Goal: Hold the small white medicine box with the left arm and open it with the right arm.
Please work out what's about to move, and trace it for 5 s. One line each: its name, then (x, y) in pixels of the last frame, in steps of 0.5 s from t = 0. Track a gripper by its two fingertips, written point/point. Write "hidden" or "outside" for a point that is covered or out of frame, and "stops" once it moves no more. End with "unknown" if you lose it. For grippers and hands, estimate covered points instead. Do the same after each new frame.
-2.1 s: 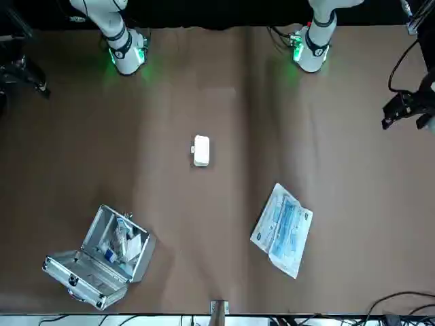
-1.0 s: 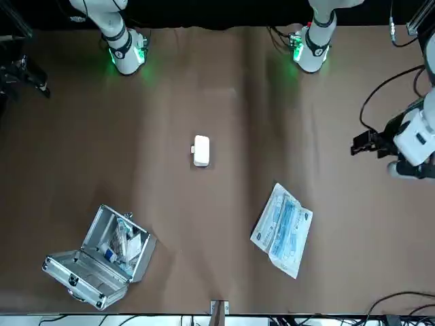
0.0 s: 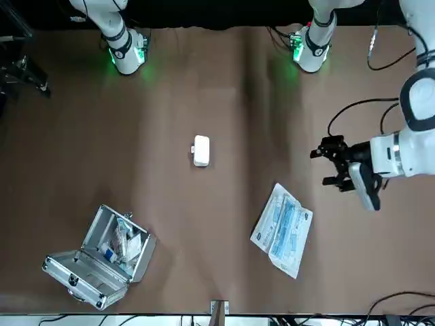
left gripper: (50, 94)/(48, 96) (49, 94)/(48, 97) (49, 95)/(48, 98) (58, 105)/(57, 108) (80, 124)/(80, 127) (111, 145)/(111, 149) (129, 156)/(129, 160) (147, 162)/(147, 165) (158, 165)/(158, 168) (167, 163)/(167, 167) (175, 161)/(175, 164)
right gripper: (311, 156)/(324, 181) (293, 160)/(300, 188) (275, 164)/(277, 194) (260, 163)/(256, 194) (243, 158)/(237, 187) (226, 151)/(220, 178) (217, 150)/(211, 174) (212, 155)/(206, 177) (210, 157)/(204, 178) (209, 156)/(203, 176) (208, 154)/(202, 173)

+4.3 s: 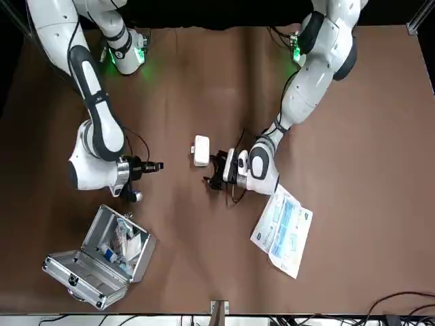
left gripper: (163, 164)/(163, 168) (171, 162)/(171, 165) (179, 160)/(179, 163) (186, 158)/(186, 160) (189, 154)/(189, 157) (192, 151)/(192, 153) (194, 148)/(194, 151) (195, 147)/(195, 150) (195, 147)/(195, 149) stops
right gripper: (209, 156)/(203, 178) (209, 155)/(203, 174) (208, 154)/(202, 171) stops

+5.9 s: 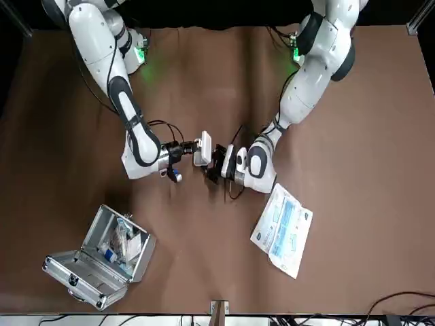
left gripper: (200, 145)/(200, 147) (201, 145)/(201, 147) (202, 145)/(202, 147) (209, 143)/(209, 146) (214, 143)/(214, 146) (217, 144)/(217, 147) (218, 146)/(218, 149) (217, 151)/(217, 153) (207, 156)/(207, 159) (162, 165)/(162, 168) (129, 175)/(129, 179)
right gripper: (207, 154)/(202, 168) (214, 155)/(208, 173) (221, 157)/(214, 179) (244, 160)/(236, 188) (269, 164)/(263, 195) (293, 168)/(292, 198) (314, 169)/(319, 196) (327, 168)/(338, 181) (344, 160)/(360, 163) (357, 138)/(375, 139) (366, 126)/(383, 125)

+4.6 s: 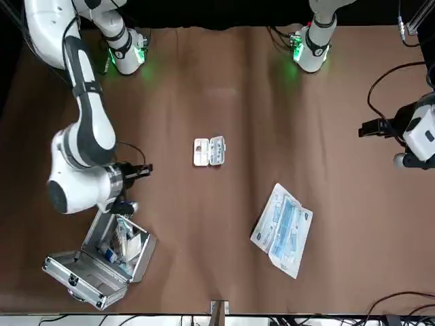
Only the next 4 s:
left gripper: (152, 166)/(152, 170) (124, 175)/(124, 178) (99, 172)/(99, 176) (83, 157)/(83, 161) (58, 133)/(57, 137) (57, 107)/(55, 110) (55, 107)/(54, 110) (54, 109)/(52, 111) (52, 110)/(51, 113)
right gripper: (360, 134)/(377, 134) (367, 127)/(384, 125) (370, 128)/(387, 125) (359, 132)/(376, 127) (367, 128)/(383, 122) (369, 131)/(385, 123) stops

